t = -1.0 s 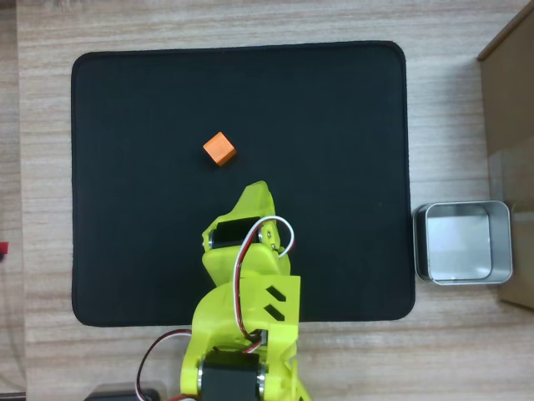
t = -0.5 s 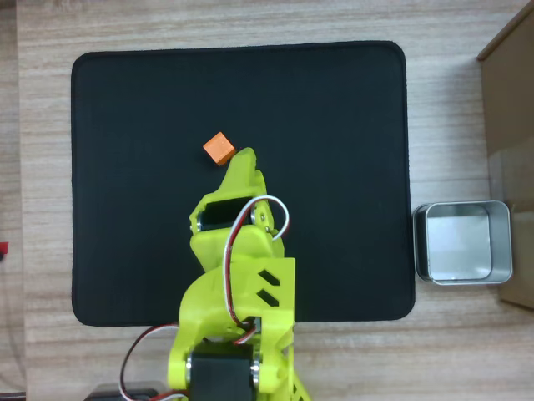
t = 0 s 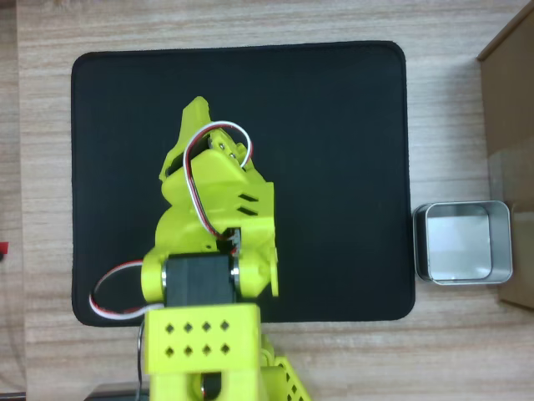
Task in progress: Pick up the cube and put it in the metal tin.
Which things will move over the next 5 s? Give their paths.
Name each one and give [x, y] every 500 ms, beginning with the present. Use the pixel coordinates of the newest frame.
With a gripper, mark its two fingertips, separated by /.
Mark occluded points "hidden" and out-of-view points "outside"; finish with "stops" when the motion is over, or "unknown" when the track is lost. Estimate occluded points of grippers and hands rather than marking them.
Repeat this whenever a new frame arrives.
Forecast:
orange cube: hidden hidden hidden hidden [276, 106] [349, 133] [471, 213] [490, 229] [481, 227] stops
gripper: [236, 140]/[209, 105] [243, 171]/[211, 132] [237, 164]/[213, 138] [237, 167]/[227, 156] [259, 124]/[253, 111] [340, 128]/[338, 114] [478, 224]/[486, 213] [480, 240]/[495, 220] [494, 217]/[508, 199] [353, 113]/[355, 101] [279, 134]/[279, 134]

